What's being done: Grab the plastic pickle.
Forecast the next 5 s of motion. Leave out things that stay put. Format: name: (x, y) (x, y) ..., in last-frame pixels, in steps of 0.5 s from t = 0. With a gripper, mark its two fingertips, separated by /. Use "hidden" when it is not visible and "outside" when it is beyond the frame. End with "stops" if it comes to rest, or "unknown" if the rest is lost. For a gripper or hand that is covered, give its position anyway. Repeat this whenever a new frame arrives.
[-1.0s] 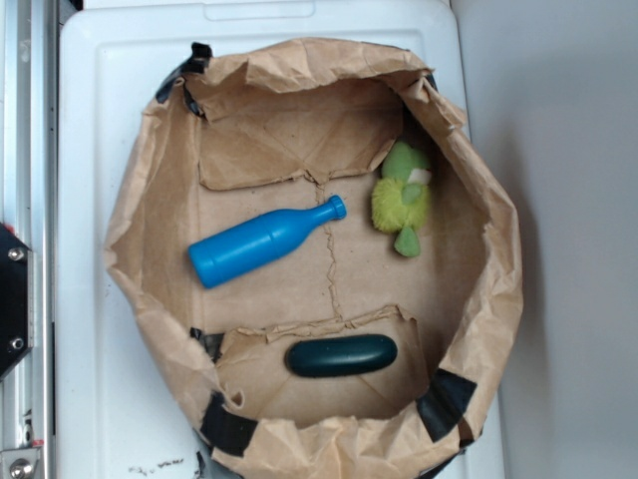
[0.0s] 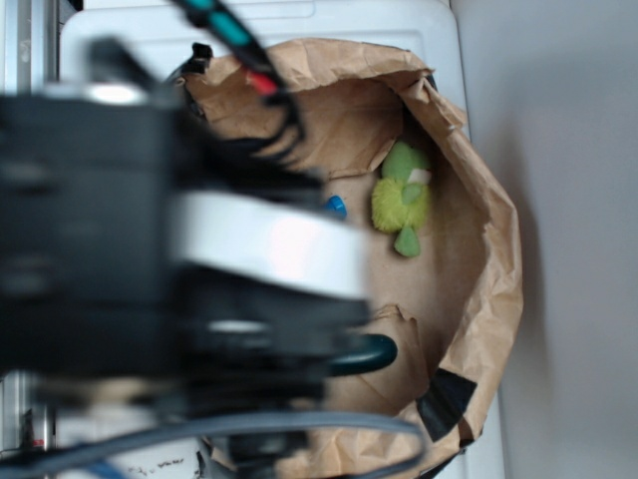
dark green plastic pickle: (341, 355) (341, 355) (341, 355) (341, 355) hidden hidden (326, 357) (326, 357) (326, 357) (329, 334) (335, 296)
blue plastic bottle: (261, 242) hidden (261, 242) (261, 242) (261, 242) (264, 245) (264, 245) (264, 245) (264, 245) (261, 238) (256, 226)
black robot gripper: (257, 384)/(254, 254) (300, 354)/(293, 230) (297, 351)/(281, 236) (332, 366)/(306, 264) (367, 397)/(347, 294) (398, 392)/(390, 303) (404, 367)/(384, 274) (365, 361)/(349, 262) (327, 354)/(315, 249) (328, 361)/(317, 281) (341, 321)/(326, 258)

